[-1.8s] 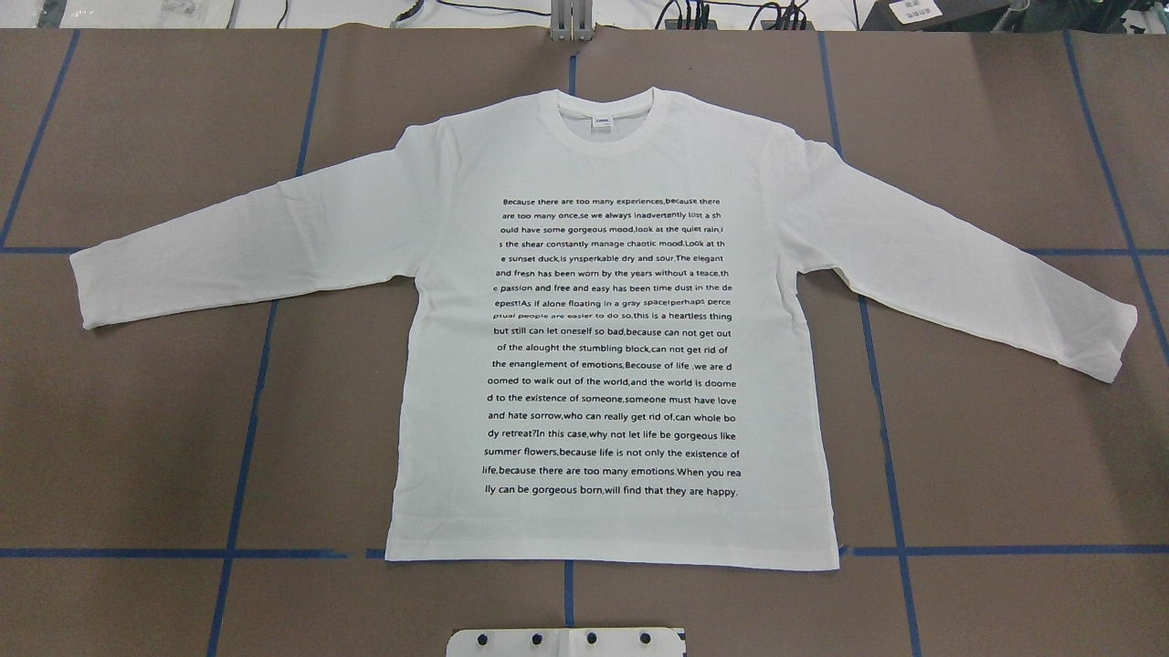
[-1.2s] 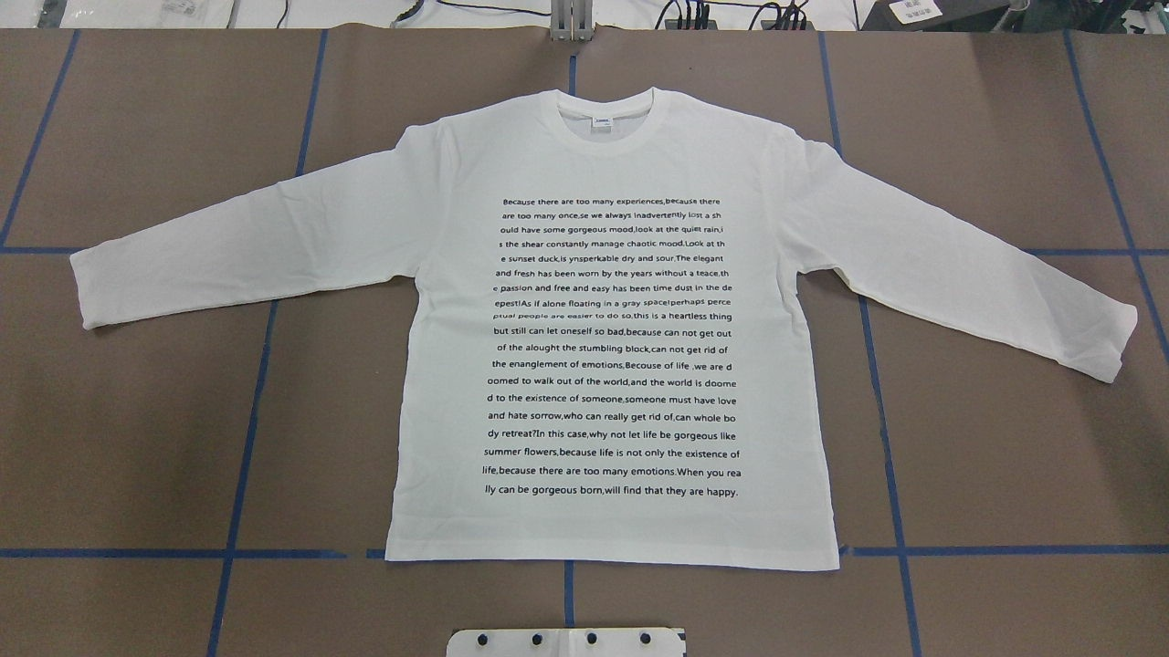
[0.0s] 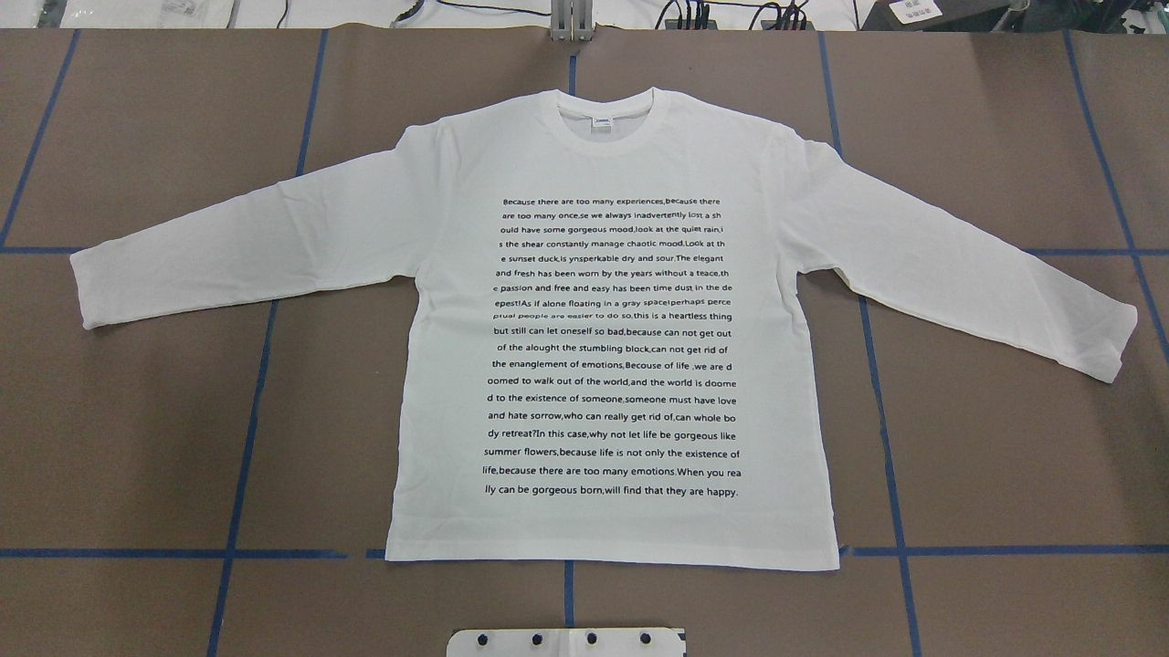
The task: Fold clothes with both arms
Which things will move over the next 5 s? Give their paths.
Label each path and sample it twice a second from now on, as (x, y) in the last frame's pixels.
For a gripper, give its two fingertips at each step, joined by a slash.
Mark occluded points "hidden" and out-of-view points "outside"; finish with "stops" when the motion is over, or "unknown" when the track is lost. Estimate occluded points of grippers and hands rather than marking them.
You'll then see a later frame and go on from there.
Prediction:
white long-sleeve printed shirt: (608, 319) (608, 319) (608, 319) (608, 319) (608, 319) (608, 319) (608, 319) (608, 319) (608, 319) (601, 318) (584, 319)
robot's right gripper: outside outside (1120, 298)/outside (1105, 313)/(1165, 305) (1105, 321)/(1163, 314) (1097, 325)/(1155, 317) (1098, 330)/(1145, 324) (1098, 327)/(1112, 325) (1096, 312)/(1098, 312) (1054, 267)/(1055, 267) (881, 170)/(882, 170)

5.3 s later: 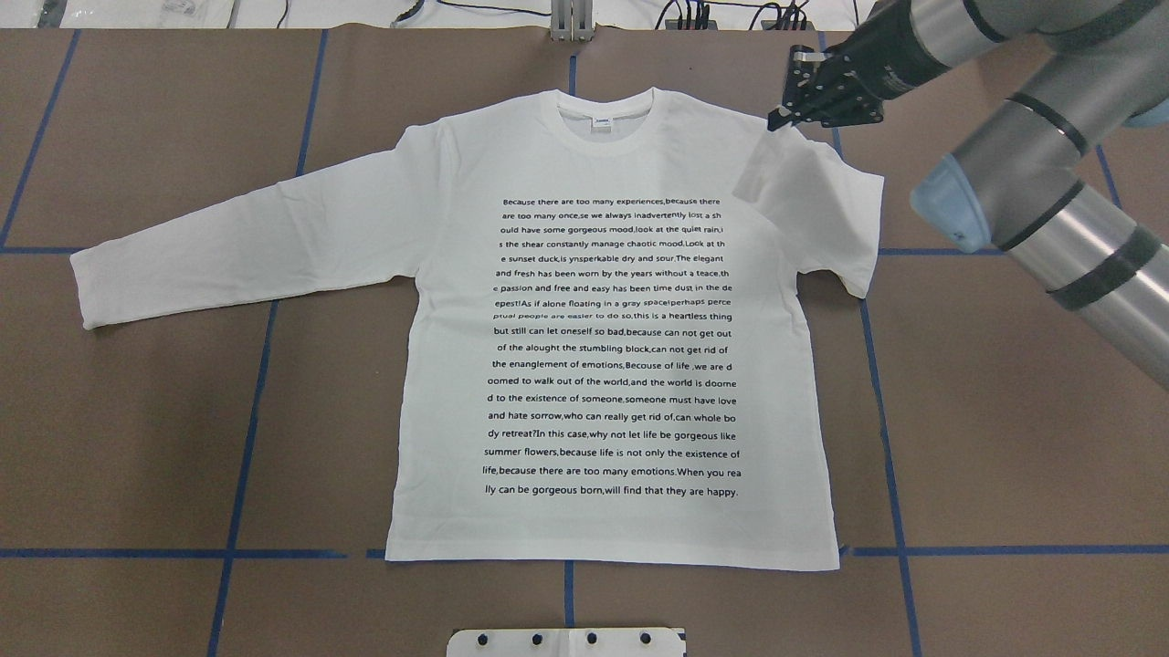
robot's left gripper: outside outside outside outside outside outside outside/(3, 195) (4, 250)/(68, 246) (29, 263)/(92, 260) (43, 265)/(104, 265) (48, 268)/(109, 268)
robot's right gripper: (769, 126)/(771, 127) (575, 109)/(577, 110) (526, 170)/(528, 170) (481, 171)/(483, 171) (416, 166)/(462, 174) (423, 165)/(493, 178) (543, 154)/(612, 170) (732, 145)/(808, 149) (921, 137)/(998, 129) (962, 140)/(1038, 133) (963, 141)/(1039, 134)

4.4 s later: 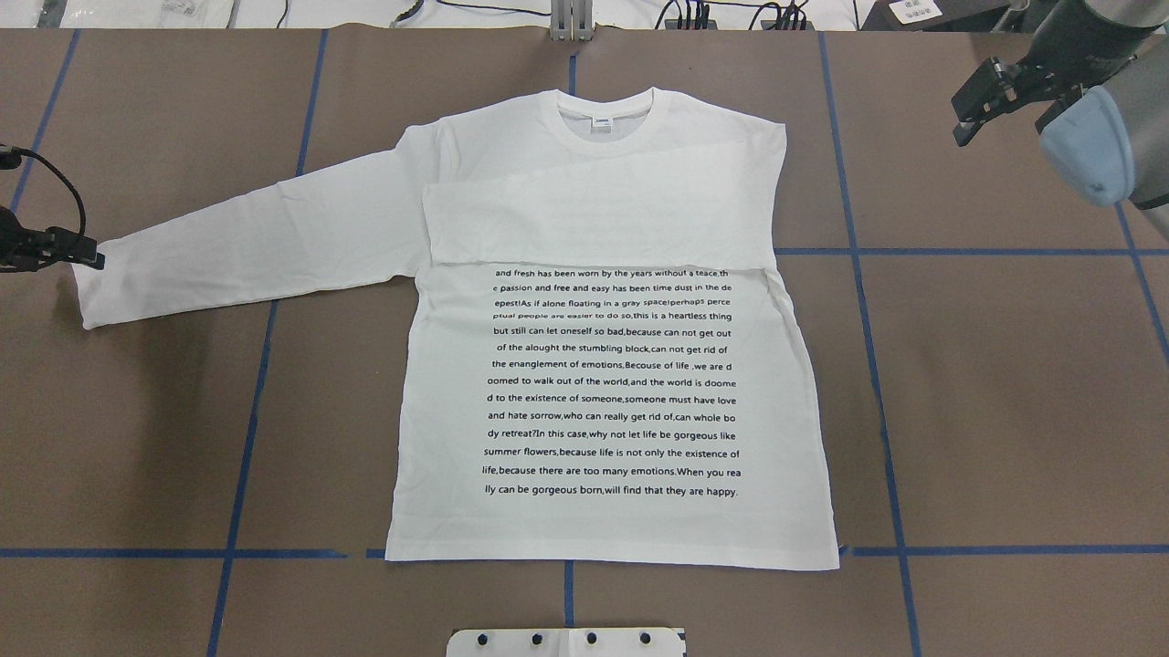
robot's left gripper: (41, 265)/(103, 265) (48, 268)/(109, 267) (49, 270)/(108, 269) (53, 269)/(105, 269) (55, 271)/(107, 271) (61, 272)/(107, 272) (66, 273)/(105, 273) (82, 273)/(96, 273) (100, 262)/(102, 262) (130, 239)/(132, 239) (261, 186)/(263, 186)
robot's right gripper: (960, 140)/(1036, 132) (963, 141)/(1039, 134) (962, 140)/(1038, 132) (961, 139)/(1037, 132) (962, 139)/(1037, 132) (962, 139)/(1038, 131) (962, 138)/(1039, 131) (964, 137)/(1040, 129) (966, 136)/(1043, 128) (975, 144)/(1051, 138) (1007, 181)/(1083, 174)

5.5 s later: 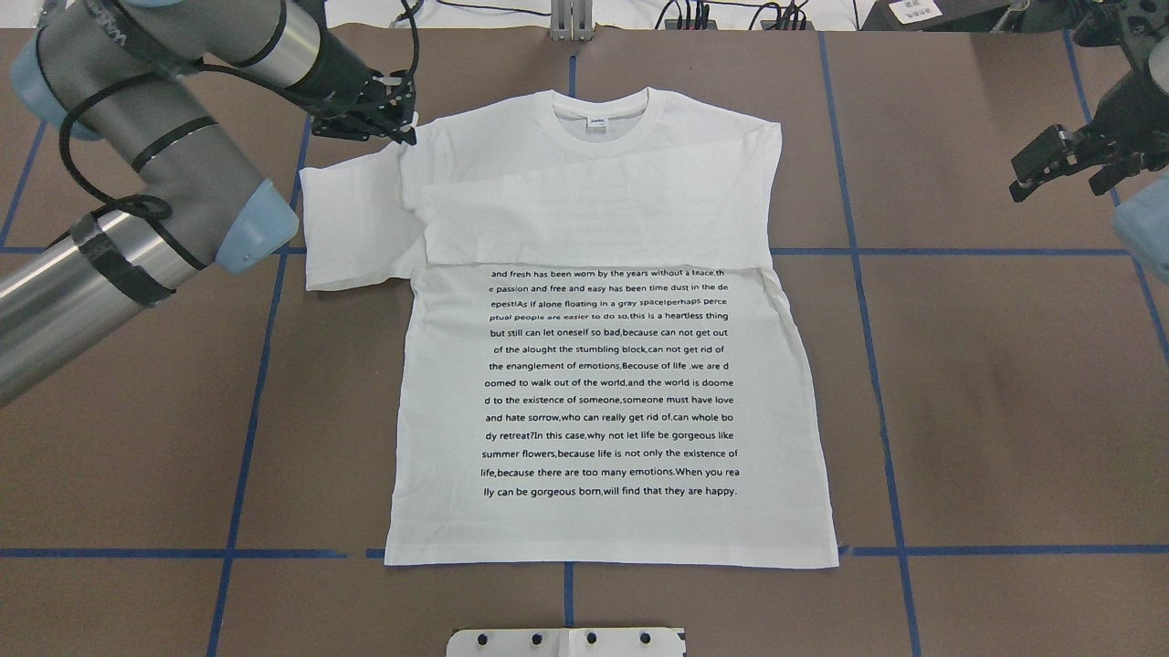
robot's left gripper: (457, 118)/(459, 117) (621, 63)/(624, 61) (693, 110)/(696, 108) (694, 150)/(696, 148) (713, 222)/(716, 221) (722, 252)/(734, 247) (701, 255)/(757, 234) (627, 279)/(692, 261) (496, 301)/(565, 297) (375, 310)/(446, 317) (348, 316)/(419, 325)
robot's right gripper: (1017, 196)/(1091, 189) (1016, 198)/(1091, 192) (1015, 196)/(1089, 191) (1013, 194)/(1088, 190) (1012, 196)/(1086, 192) (1009, 198)/(1083, 195) (1005, 197)/(1078, 195) (975, 209)/(1047, 211) (896, 303)/(966, 311) (824, 424)/(896, 434) (786, 506)/(858, 515)

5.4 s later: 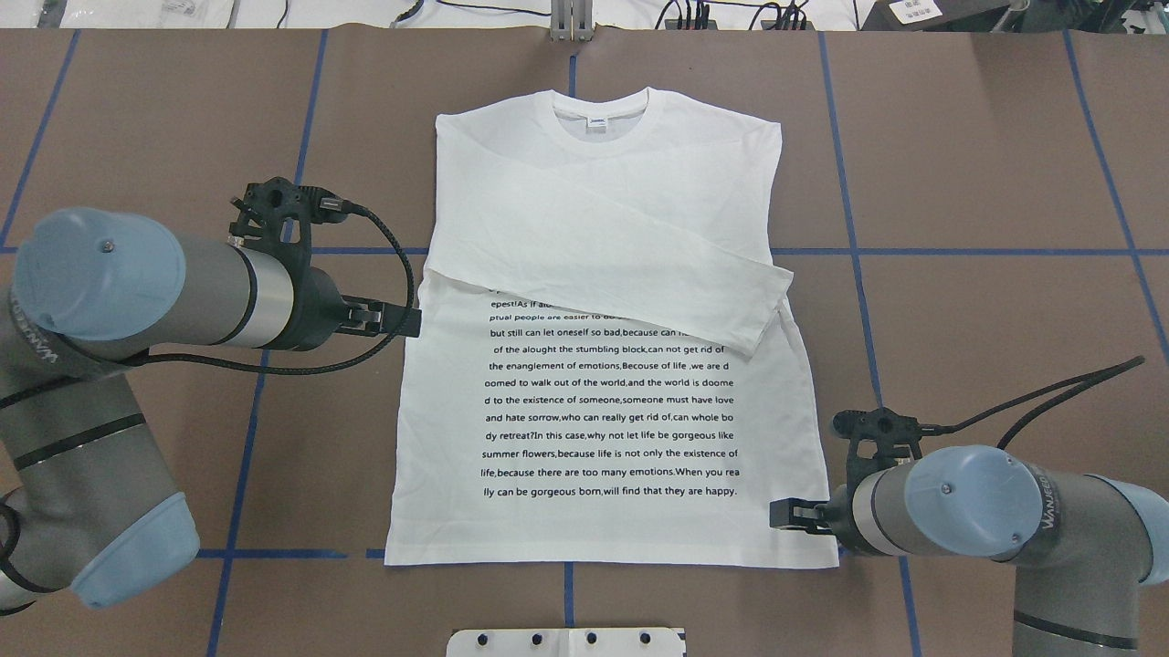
robot's left gripper: (346, 316)/(417, 325) (344, 316)/(415, 325) (344, 317)/(415, 326) (344, 317)/(414, 326) (343, 317)/(414, 326) (343, 317)/(413, 326) (337, 329)/(407, 336) (333, 415)/(403, 408) (367, 533)/(439, 519) (370, 560)/(442, 546) (364, 558)/(433, 544)
robot's right gripper: (784, 520)/(855, 528) (785, 530)/(855, 537) (787, 544)/(859, 551) (794, 546)/(849, 554) (798, 549)/(843, 555) (808, 552)/(824, 555) (797, 551)/(802, 551) (769, 520)/(772, 521) (753, 502)/(756, 502) (753, 491)/(756, 491) (753, 489)/(756, 490)

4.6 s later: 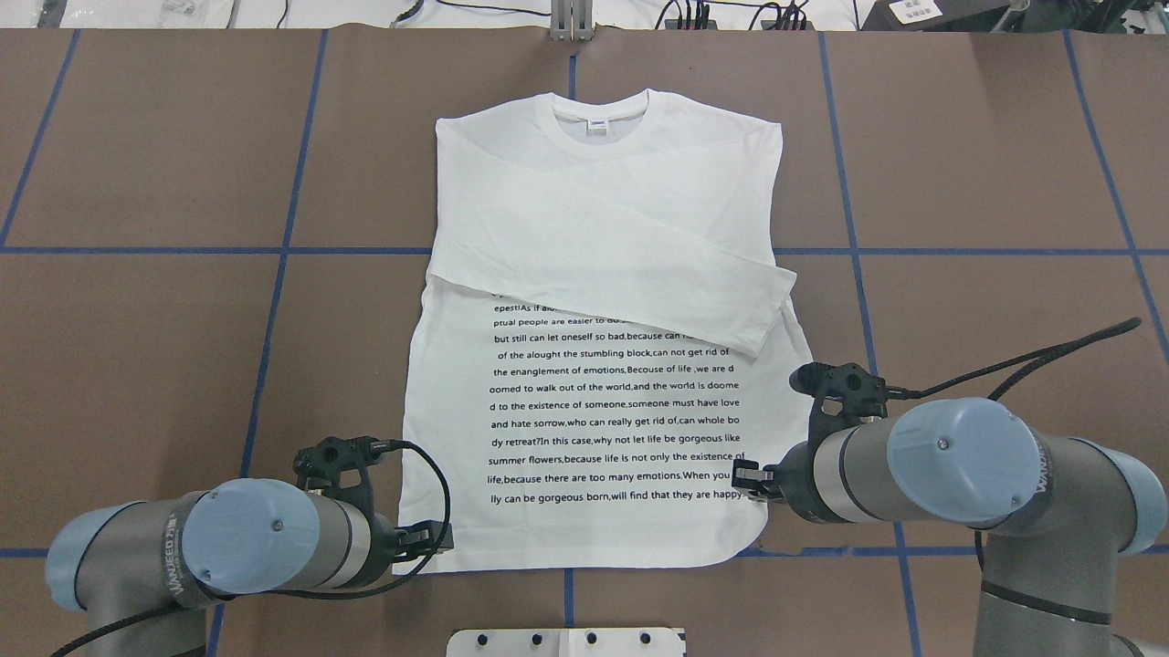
white long-sleeve printed shirt: (606, 339) (606, 339) (606, 339) (606, 339) (606, 339) (604, 350) (596, 384) (588, 418) (583, 428) (583, 367) (584, 338)
robot's left gripper: (369, 559)/(440, 545) (364, 559)/(433, 545) (374, 563)/(429, 550) (390, 563)/(432, 553) (418, 558)/(421, 557) (427, 553)/(429, 552) (394, 569)/(396, 568) outside outside (339, 478)/(341, 477) (369, 321)/(371, 320)
robot's right gripper: (753, 490)/(756, 491) (753, 489)/(756, 489) (756, 487)/(759, 488) (761, 482)/(764, 483) (763, 479)/(766, 480) (766, 478)/(769, 479) (797, 538)/(801, 539) (816, 635)/(819, 636) (816, 575)/(819, 576) (811, 416)/(814, 418) (792, 298)/(795, 300)

